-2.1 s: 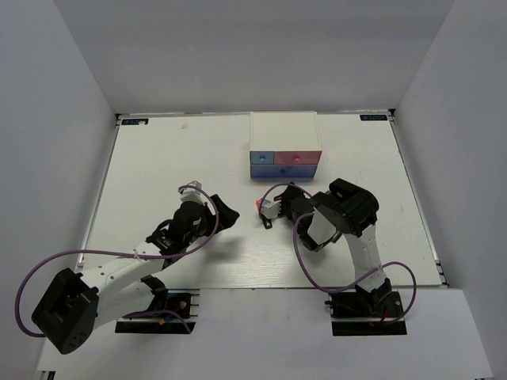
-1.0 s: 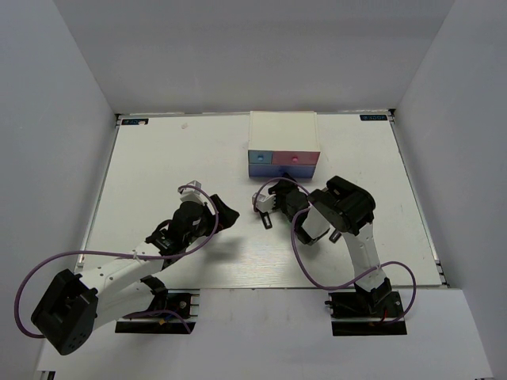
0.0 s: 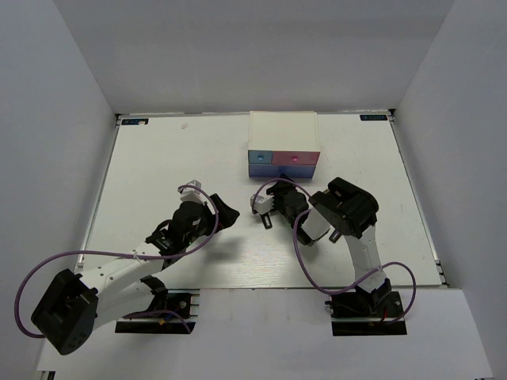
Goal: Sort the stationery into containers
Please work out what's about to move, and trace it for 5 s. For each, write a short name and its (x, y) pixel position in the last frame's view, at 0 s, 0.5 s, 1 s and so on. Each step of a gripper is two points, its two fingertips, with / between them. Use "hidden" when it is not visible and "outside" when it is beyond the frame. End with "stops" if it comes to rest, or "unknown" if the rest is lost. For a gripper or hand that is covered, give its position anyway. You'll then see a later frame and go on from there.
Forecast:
robot's right gripper: (281, 181)/(282, 174) (281, 180)/(282, 173) (278, 175)/(279, 168) (277, 172)/(277, 169) (283, 180)/(283, 178) (283, 179)/(284, 172) (280, 173)/(281, 167) (283, 173)/(283, 168) (283, 172)/(283, 169) (286, 175)/(286, 171) (287, 180)/(288, 177)

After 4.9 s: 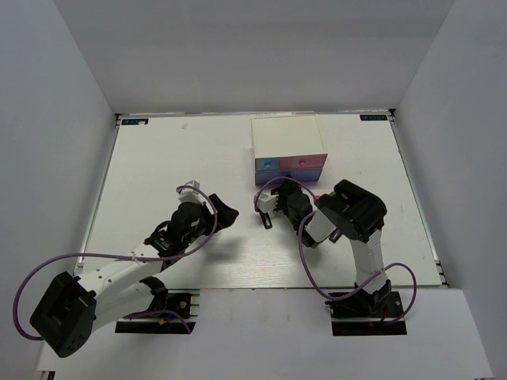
wide purple-blue drawer: (288, 170) (288, 176) stops
orange-capped black highlighter: (264, 214) (264, 214) (264, 214) (264, 214) (264, 214) (264, 214) (264, 214) (264, 214) (261, 213) (265, 216) (282, 199)
robot's left gripper: (218, 218)/(237, 212) (218, 219)/(237, 212) (217, 220)/(236, 213) (217, 219)/(236, 213) (224, 223)/(242, 217) (242, 204)/(262, 199) (242, 214)/(266, 208) (250, 220)/(270, 215) (254, 222)/(261, 220) (258, 234)/(265, 235) (276, 194)/(282, 200)
robot's right gripper: (287, 179)/(288, 176) (286, 187)/(286, 184) (285, 193)/(286, 187) (290, 201)/(291, 188) (301, 191)/(310, 180) (304, 152)/(321, 146) (304, 140)/(305, 139) (317, 169)/(327, 163) (329, 171)/(341, 167) (328, 176)/(345, 171) (329, 181)/(346, 176)

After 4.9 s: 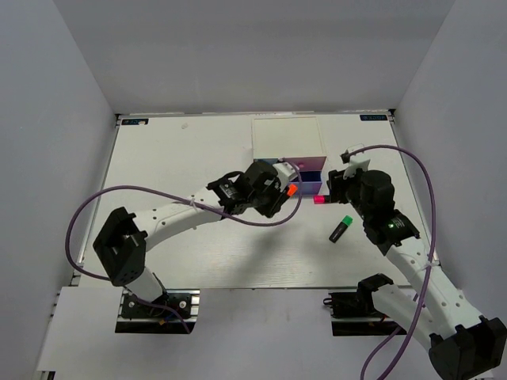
robot's left gripper: (274, 203)/(279, 208) (272, 181)/(275, 188) (267, 172)/(270, 179) (269, 169)/(271, 176) (269, 163)/(273, 175) (265, 160)/(278, 179) (232, 193)/(257, 201) (228, 203)/(253, 207) (226, 207)/(251, 210) stops
robot's right gripper: (328, 181)/(345, 176) (333, 184)/(350, 179) (336, 183)/(354, 179) (338, 184)/(355, 181) (339, 184)/(355, 181) (339, 193)/(345, 190) (333, 217)/(342, 205) (341, 249)/(336, 229) (348, 241)/(341, 222) (348, 231)/(342, 217) (348, 232)/(343, 223)

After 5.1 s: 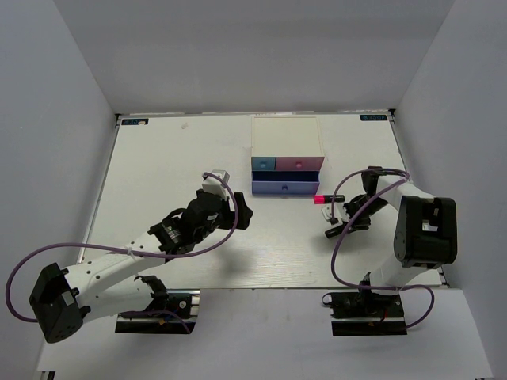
green-capped black highlighter: (340, 229) (325, 213) (302, 180) (291, 178) hidden hidden hidden hidden hidden hidden hidden
robot's right gripper: (347, 232)/(344, 224) (332, 211)/(330, 203) (305, 177)/(305, 170) (298, 175)/(298, 168) (296, 173)/(296, 165) (295, 178)/(295, 170) (294, 177)/(295, 169) (294, 182)/(295, 171) (295, 178)/(295, 178) (324, 202)/(331, 181) (334, 206)/(336, 189)

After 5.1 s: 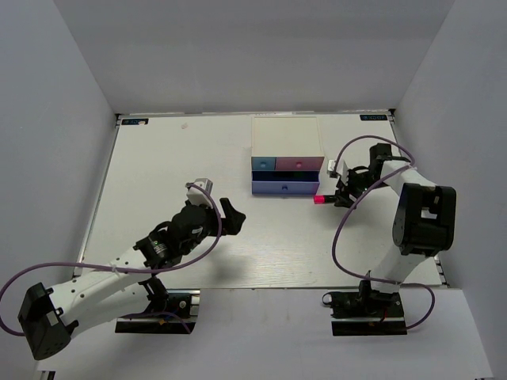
pink-capped black highlighter: (329, 199) (329, 199) (328, 201) (329, 214) (311, 190) (305, 183) (300, 175) (298, 178) hidden hidden hidden
robot's right gripper: (334, 205)/(336, 187) (335, 204)/(335, 188) (334, 207)/(333, 198) (337, 219)/(335, 213) (317, 193)/(316, 186) (304, 181)/(303, 174) (304, 176)/(304, 169) (304, 180)/(304, 168) (300, 189)/(300, 189) (295, 188)/(295, 188) (293, 180)/(293, 180)

